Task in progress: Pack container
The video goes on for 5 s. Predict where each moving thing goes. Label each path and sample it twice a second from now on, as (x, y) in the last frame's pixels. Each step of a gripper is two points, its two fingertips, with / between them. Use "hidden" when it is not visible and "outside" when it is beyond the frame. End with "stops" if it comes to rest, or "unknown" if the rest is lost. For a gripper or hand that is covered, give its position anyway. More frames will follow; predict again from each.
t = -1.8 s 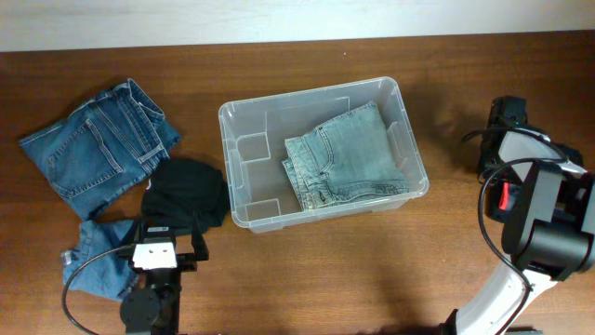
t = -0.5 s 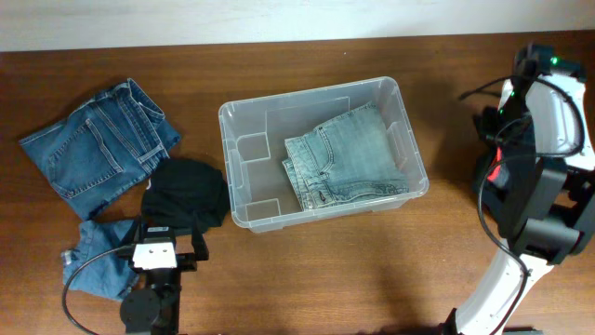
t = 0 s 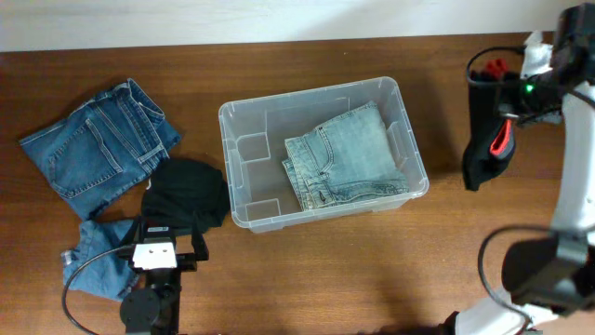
black garment with red waistband: (489, 126) (443, 71) (342, 101) (305, 120) (311, 130) (316, 141) (323, 146) (332, 149) (340, 150) (348, 152) (350, 152)
robot's right gripper: (497, 109)/(497, 109) (445, 72)/(445, 72) (321, 98)/(321, 98) (302, 116)/(302, 116) (303, 128)/(303, 128) (318, 129)/(318, 129) (318, 132)/(318, 132) (346, 128)/(346, 128) (356, 127)/(363, 124) (375, 129)/(380, 128) (368, 165)/(370, 164)

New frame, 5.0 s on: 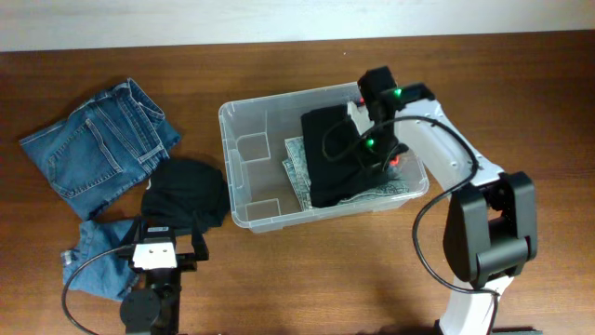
robot's left gripper: (139, 216)/(192, 212) (139, 216)/(192, 212) (139, 216)/(192, 212) (139, 216)/(192, 212) (139, 216)/(192, 212) (151, 207)/(209, 217) (175, 207)/(226, 212) (218, 212)/(219, 211) (250, 233)/(250, 233) (267, 241)/(267, 241) (263, 233)/(263, 233)
robot's right gripper: (368, 165)/(370, 164) (366, 122)/(366, 122) (364, 140)/(365, 140) (477, 122)/(525, 130) (516, 129)/(564, 144) stops

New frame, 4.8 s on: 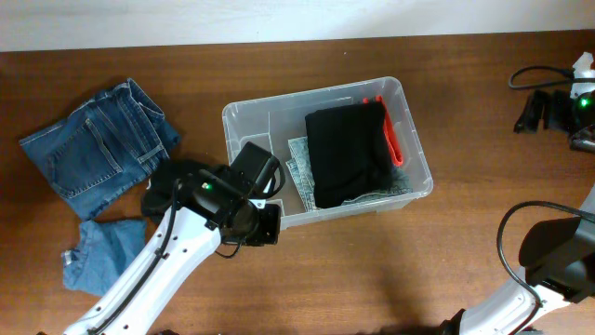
black garment with white logo: (185, 196) (185, 196) (185, 196) (185, 196) (185, 196) (185, 196) (185, 196) (185, 196) (186, 198) (183, 188) (184, 154)
robot's left gripper: (263, 233)/(263, 233) (264, 235)/(264, 235) (268, 225)/(268, 225) (262, 213)/(262, 213) (150, 198)/(200, 182) (142, 178)/(194, 164) (153, 191)/(200, 183) (169, 196)/(212, 190) (180, 200)/(206, 196) (187, 204)/(190, 204) (165, 144)/(170, 143)

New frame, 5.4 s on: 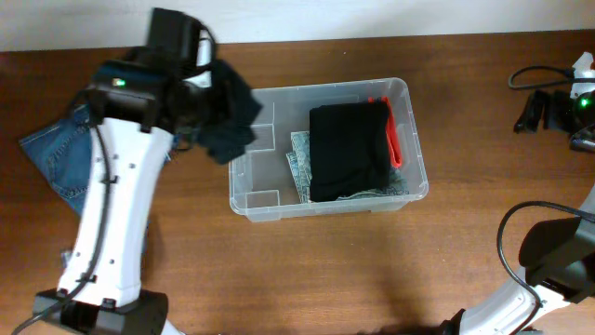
black garment with white logo: (221, 113) (265, 120) (273, 134) (273, 143) stops
robot's left gripper: (215, 115)/(221, 114) (270, 112)/(276, 111) (269, 128)/(274, 128) (270, 136)/(275, 135) (254, 139)/(284, 138) (250, 128)/(283, 127) (273, 125)/(273, 125) (277, 131)/(277, 131) (275, 123)/(275, 123) (199, 97)/(199, 97) (146, 150)/(146, 150)

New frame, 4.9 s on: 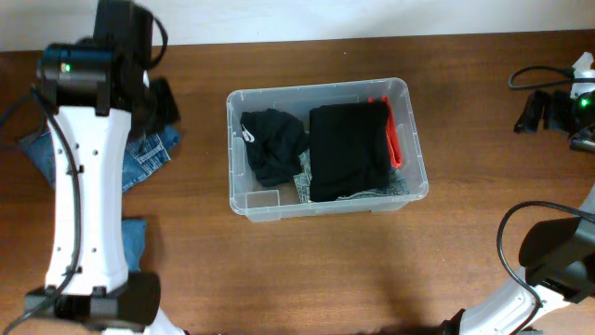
small blue garment: (104, 260) (104, 260) (104, 260) (105, 259) (105, 259) (106, 259) (109, 255) (112, 251) (124, 235) (170, 170) (222, 124)
robot's left gripper: (152, 129)/(152, 129) (107, 220)/(107, 220) (100, 280)/(114, 259) (92, 311)/(104, 260) (112, 307)/(122, 260) (116, 296)/(123, 267) (117, 301)/(125, 265) (121, 287)/(122, 277) (127, 245)/(127, 243) (109, 170)/(110, 168) (228, 143)/(231, 143)

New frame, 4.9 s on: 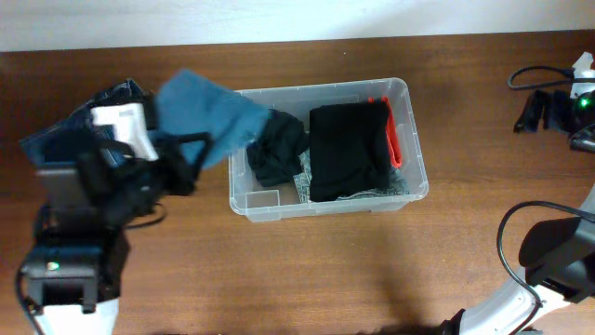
small blue garment: (206, 119) (271, 146) (278, 172) (278, 173) (278, 174) (277, 175) stops
robot's left gripper: (208, 141)/(211, 141) (268, 158)/(271, 158) (266, 189)/(269, 188) (250, 190)/(278, 189) (258, 170)/(258, 170) (262, 184)/(262, 184) (268, 162)/(268, 162) (275, 157)/(275, 157) (289, 189)/(289, 189) (276, 142)/(276, 142) (260, 158)/(260, 158)

